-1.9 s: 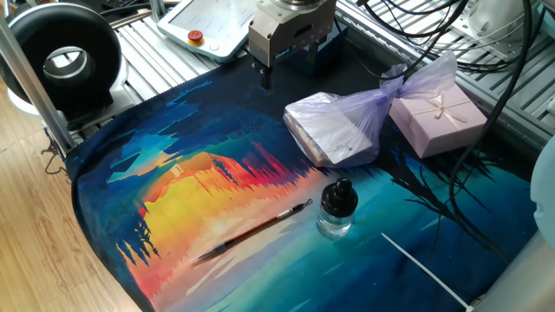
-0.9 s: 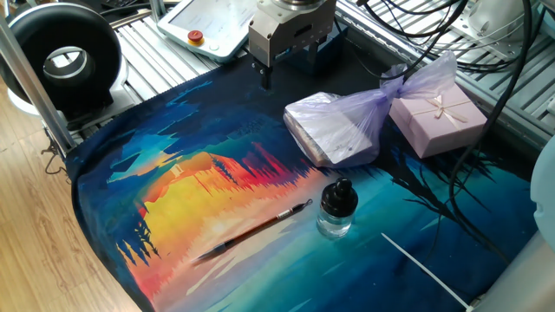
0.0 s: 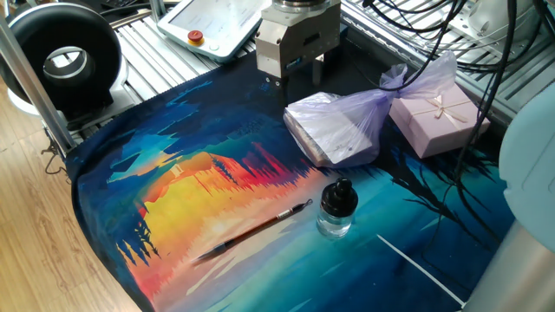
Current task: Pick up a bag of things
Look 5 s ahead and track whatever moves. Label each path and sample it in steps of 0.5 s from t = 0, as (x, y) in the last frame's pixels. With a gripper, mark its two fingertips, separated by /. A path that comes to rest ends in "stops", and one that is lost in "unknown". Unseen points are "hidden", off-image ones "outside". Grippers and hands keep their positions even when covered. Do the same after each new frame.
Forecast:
gripper: (302, 96)/(305, 95) (304, 98)/(306, 97) (310, 97)/(312, 96) (323, 93)/(325, 91) (343, 92)/(344, 90) (336, 101)/(337, 98) (344, 95)/(344, 92) (363, 94)/(363, 91) (372, 97)/(371, 95) (376, 95)/(375, 93) (370, 101)/(369, 98)

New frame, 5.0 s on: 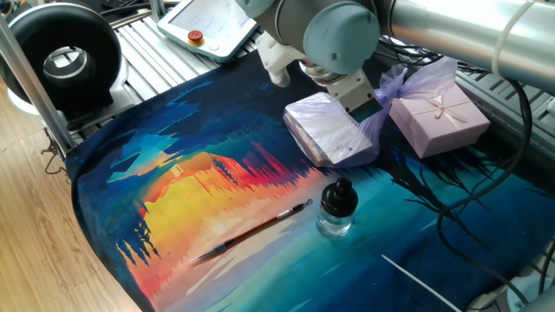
gripper: (370, 101)/(369, 98) (367, 102)/(366, 100) (368, 97)/(367, 94) (363, 98)/(359, 91) (359, 113)/(345, 89) (369, 113)/(350, 86) (390, 112)/(368, 85) (397, 120)/(376, 94) (405, 120)/(390, 98) (410, 120)/(398, 98) (405, 117)/(404, 114)

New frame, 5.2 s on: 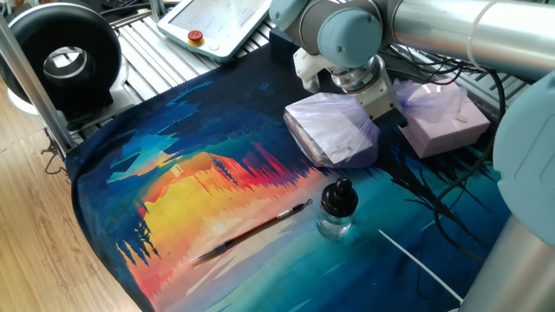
purple plastic bag of items: (362, 121) (362, 118) (369, 111) (386, 96) (399, 82) (406, 58) (407, 55) (406, 56) (399, 62) stops
gripper: (406, 117)/(405, 115) (407, 113)/(406, 110) (413, 96)/(412, 94) (424, 67)/(423, 65) (436, 38)/(435, 36) (447, 17)/(446, 15) (452, 8)/(451, 6) (445, 10)/(444, 8) (432, 20)/(431, 18) stops

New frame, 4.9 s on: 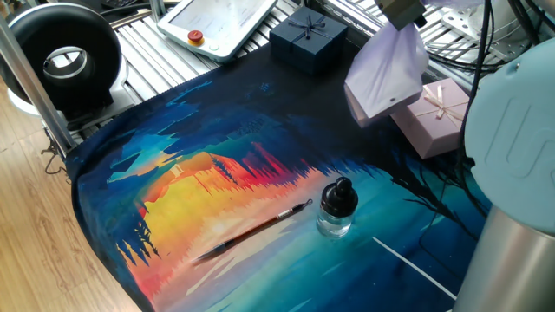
purple plastic bag of items: (395, 63) (399, 63) (398, 63) (397, 62) (398, 60) (403, 57) (404, 56) (403, 54) (403, 48) (394, 49) (372, 62)
gripper: (430, 23)/(429, 21) (431, 21)/(430, 19) (433, 20)/(432, 18) (433, 21)/(432, 18) (439, 18)/(438, 15) (444, 13)/(442, 11) (444, 10)/(442, 8) (442, 11)/(440, 9) (442, 2)/outside outside (413, 3)/(411, 1)

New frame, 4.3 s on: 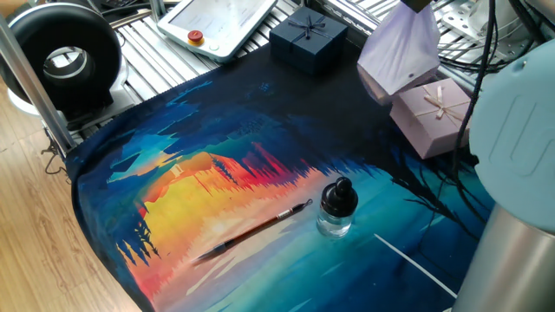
purple plastic bag of items: (402, 44) (380, 57) (358, 69) (340, 83) (335, 96) (318, 111) (307, 123) (305, 126) (303, 125) (293, 126) (289, 127)
gripper: outside outside (390, 16)/(389, 14) (369, 34)/(368, 31) (359, 50)/(358, 48) (334, 69)/(333, 66) (317, 91)/(316, 88) (312, 97)/(312, 94) (309, 97)/(309, 94) (295, 102)/(295, 99) (289, 102)/(289, 100)

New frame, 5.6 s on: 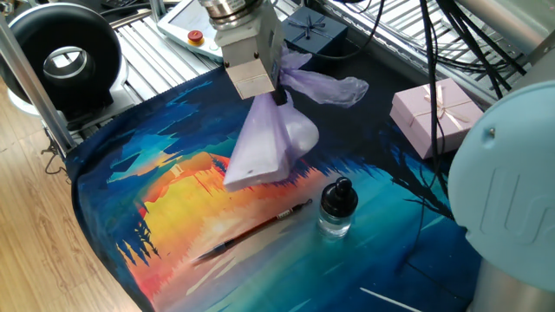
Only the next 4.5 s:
purple plastic bag of items: (284, 127) (276, 126) (275, 117) (279, 111) (282, 105) (277, 102) (272, 98) (266, 94) (268, 86) (270, 81)
gripper: (284, 102)/(285, 100) (272, 102)/(273, 100) (270, 94)/(271, 91) (274, 89)/(275, 86) (280, 85)/(282, 83) (281, 85)/(282, 82) (274, 85)/(275, 83) (266, 70)/(268, 68) (266, 58)/(269, 56) (271, 53)/(274, 52)

